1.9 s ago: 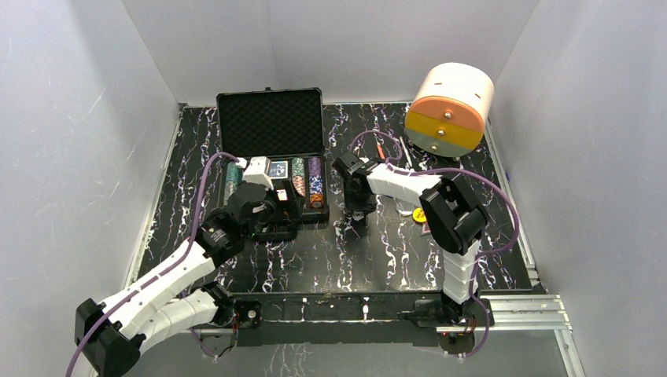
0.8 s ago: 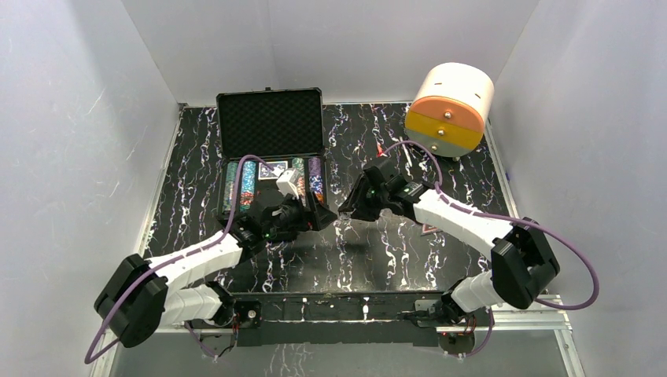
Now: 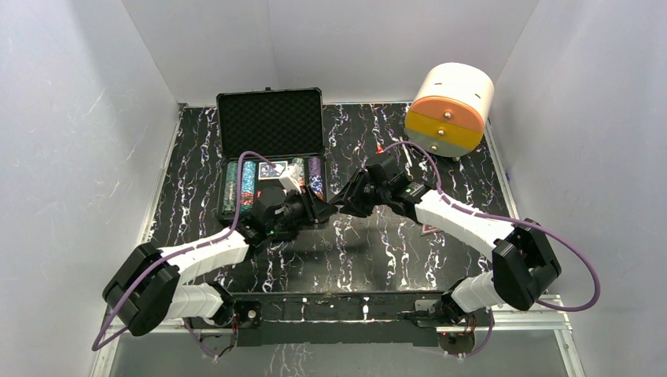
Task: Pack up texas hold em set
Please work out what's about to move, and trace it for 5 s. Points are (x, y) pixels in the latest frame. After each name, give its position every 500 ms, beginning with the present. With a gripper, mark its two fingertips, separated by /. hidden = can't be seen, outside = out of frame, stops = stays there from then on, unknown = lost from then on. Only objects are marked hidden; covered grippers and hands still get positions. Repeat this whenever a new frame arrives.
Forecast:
robot's left gripper: (333, 207)/(336, 207) (328, 198)/(328, 198) (315, 191)/(315, 191) (313, 189)/(313, 189) (312, 192)/(312, 192) (313, 188)/(313, 188) (310, 177)/(314, 184) (313, 180)/(314, 181) (316, 185)/(316, 185) (315, 186)/(315, 186) (305, 163)/(316, 173)
robot's right gripper: (330, 203)/(340, 210) (348, 187)/(363, 200) (355, 193)/(370, 205) (357, 192)/(371, 204) (356, 192)/(370, 204) (357, 192)/(371, 204) (357, 192)/(371, 204) (364, 194)/(380, 206) (365, 195)/(380, 206) (365, 195)/(381, 206) (377, 192)/(398, 200)

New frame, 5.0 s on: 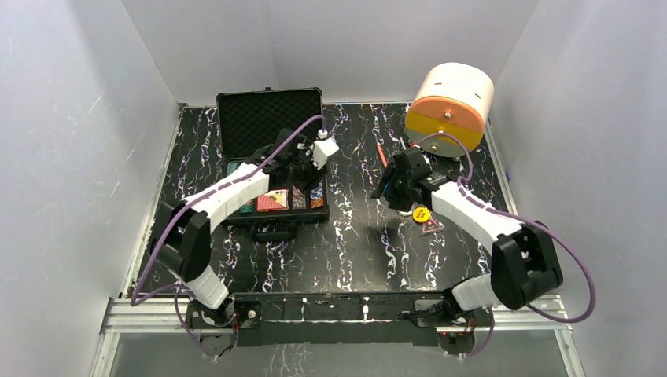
robot's left gripper: (312, 177)/(317, 184) (296, 170)/(314, 175) (288, 183)/(309, 185) (288, 184)/(309, 186) (280, 178)/(302, 179) (247, 155)/(272, 153) (219, 148)/(247, 143) (220, 151)/(248, 146) (223, 151)/(253, 145) (222, 150)/(257, 146) (237, 157)/(270, 153)
robot's right gripper: (372, 195)/(390, 205) (381, 187)/(403, 192) (393, 201)/(420, 204) (392, 207)/(411, 207) (382, 205)/(400, 205) (343, 187)/(362, 186) (276, 168)/(294, 166) (269, 169)/(286, 164) (262, 167)/(285, 159) (326, 165)/(354, 163) (392, 199)/(419, 205)

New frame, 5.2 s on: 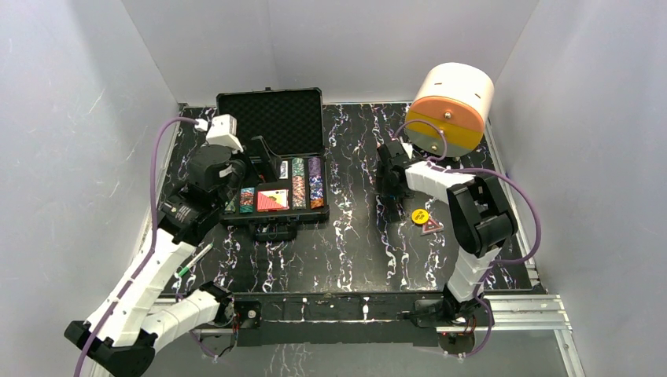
blue round button: hidden (391, 191) (371, 188) hidden hidden hidden hidden (276, 168) stops
robot's left gripper: (249, 162)/(279, 157) (252, 164)/(282, 161) (234, 159)/(267, 156) (204, 147)/(239, 143) (206, 151)/(242, 147) (205, 152)/(242, 148) (200, 152)/(238, 148) (216, 167)/(251, 163) (248, 174)/(279, 173) (255, 160)/(286, 160) (253, 159)/(285, 160)
robot's right gripper: (381, 193)/(403, 195) (385, 187)/(400, 189) (361, 183)/(377, 184) (291, 165)/(307, 165) (267, 162)/(283, 160) (268, 165)/(284, 163) (265, 169)/(288, 165) (311, 172)/(339, 170) (411, 213)/(437, 223) (421, 226)/(440, 235) (421, 223)/(444, 236)

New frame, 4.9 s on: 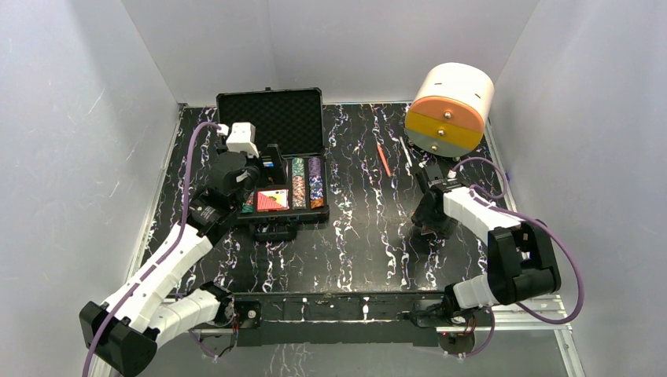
red triangular marker: (431, 227) (431, 226) (431, 225) (430, 224) (427, 219) (425, 215) (424, 212) (424, 212) (395, 194) (341, 189) (276, 193)
robot's left gripper: (253, 159)/(285, 159) (254, 160)/(285, 161) (254, 160)/(285, 161) (254, 160)/(285, 161) (254, 160)/(286, 161) (255, 160)/(286, 161) (255, 160)/(286, 161) (255, 160)/(286, 161) (244, 149)/(277, 147) (203, 128)/(241, 122) (197, 128)/(237, 123)
robot's right gripper: (421, 225)/(441, 236) (422, 221)/(444, 233) (421, 218)/(444, 230) (423, 216)/(442, 226) (417, 211)/(439, 221) (415, 203)/(438, 215) (417, 202)/(437, 214) (415, 204)/(435, 215) (374, 178)/(396, 186) (275, 186)/(298, 184) (263, 191)/(285, 187)

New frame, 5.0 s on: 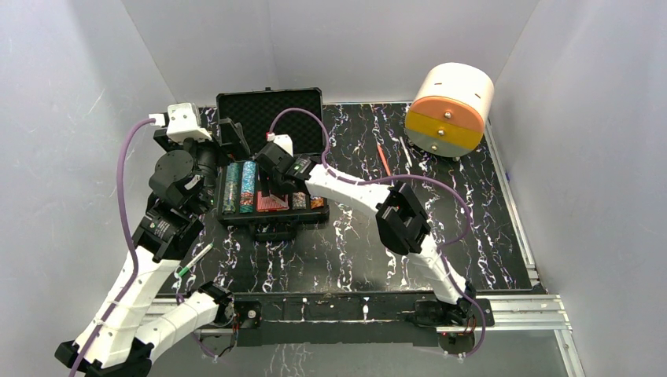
yellow round button: hidden hidden hidden (403, 203) (403, 203) (392, 202) (346, 194) (299, 187) (276, 191) (272, 195) (272, 196)
robot's left gripper: (198, 128)/(237, 123) (197, 129)/(237, 124) (197, 128)/(237, 123) (206, 131)/(244, 126) (218, 133)/(255, 130) (219, 133)/(255, 130) (219, 133)/(256, 130) (215, 131)/(253, 128) (195, 120)/(235, 114) (194, 122)/(234, 117) (191, 124)/(232, 119)
robot's right gripper: (266, 190)/(288, 187) (258, 192)/(282, 188) (267, 180)/(291, 178) (361, 175)/(388, 182) (393, 207)/(418, 214) (394, 200)/(412, 206) (395, 197)/(410, 201) (351, 185)/(367, 187) (274, 184)/(290, 181) (264, 188)/(280, 184) (259, 193)/(280, 186)

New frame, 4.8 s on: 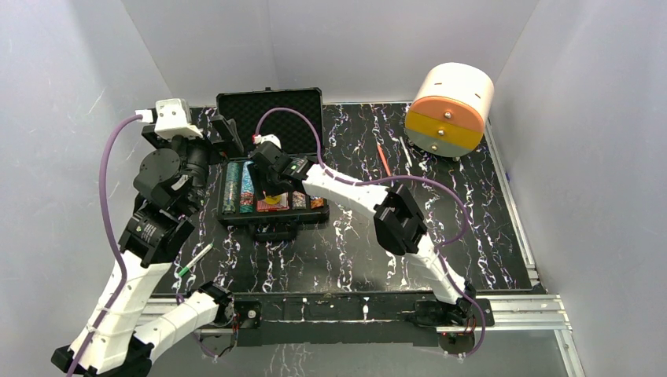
black poker case: (273, 160) (273, 160) (273, 160) (273, 160) (273, 160) (272, 161) (273, 168) (277, 180) (279, 190) (280, 195) (281, 200)
yellow round button: (272, 196) (272, 196) (272, 196) (272, 196) (272, 196) (272, 196) (278, 201) (285, 207) (285, 207) (285, 207) hidden
robot's left gripper: (190, 124)/(231, 118) (205, 117)/(245, 114) (214, 130)/(243, 122) (212, 134)/(228, 124) (222, 122)/(232, 116) (225, 115)/(230, 112) (216, 132)/(225, 131) (210, 149)/(228, 151) (209, 169)/(234, 176) (205, 155)/(233, 168) (215, 168)/(232, 161)
robot's right gripper: (259, 193)/(280, 186) (278, 180)/(301, 177) (324, 183)/(348, 183) (334, 191)/(358, 193) (333, 192)/(356, 194) (333, 189)/(357, 192) (325, 172)/(349, 174) (310, 153)/(334, 154) (313, 157)/(336, 159) (331, 179)/(355, 179) (327, 237)/(350, 236)

